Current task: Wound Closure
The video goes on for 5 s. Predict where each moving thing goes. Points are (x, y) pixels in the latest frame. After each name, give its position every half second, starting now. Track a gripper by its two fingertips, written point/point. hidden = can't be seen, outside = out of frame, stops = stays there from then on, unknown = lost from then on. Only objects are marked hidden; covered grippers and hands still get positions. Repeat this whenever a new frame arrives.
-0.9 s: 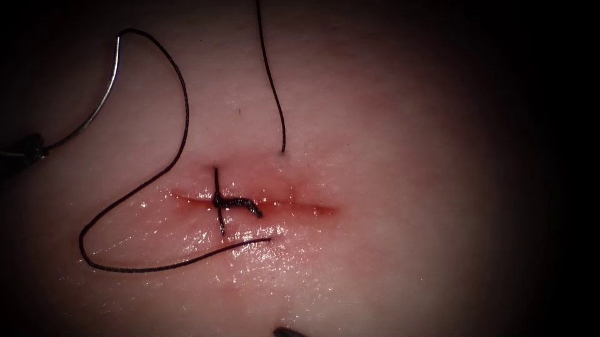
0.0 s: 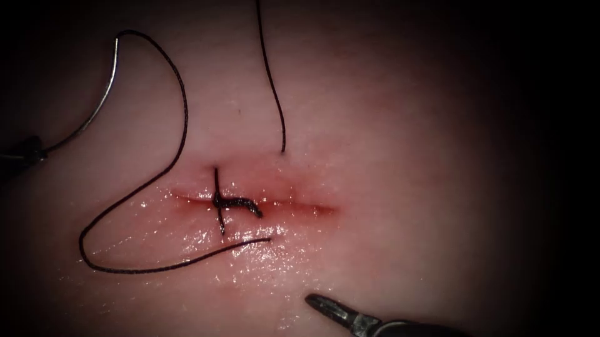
black suture thread: (171, 168) (171, 168) (171, 168) (174, 159) (171, 160) (165, 163) (159, 155) (154, 149) (154, 147) stops
curved suture needle: (97, 110) (97, 110) (97, 110) (97, 110) (99, 110) (101, 111) (104, 107) (106, 104) stops
right gripper: (307, 296)/(305, 300) (292, 230)/(275, 278) (259, 217)/(240, 273) (249, 234)/(243, 252) outside outside outside outside outside (286, 219)/(273, 280) (276, 241)/(266, 288)

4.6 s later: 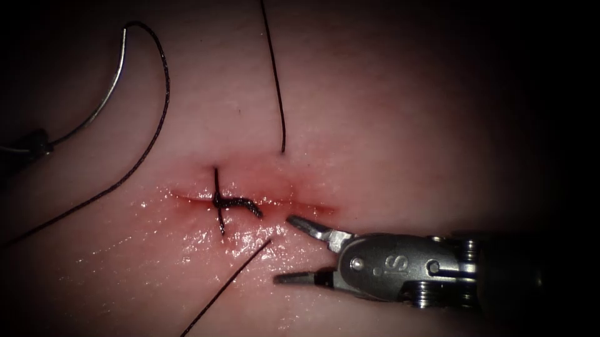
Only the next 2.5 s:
right gripper: (286, 219)/(273, 280) (274, 246)/(264, 290) (261, 274)/(255, 299) (251, 296)/(248, 307) outside outside

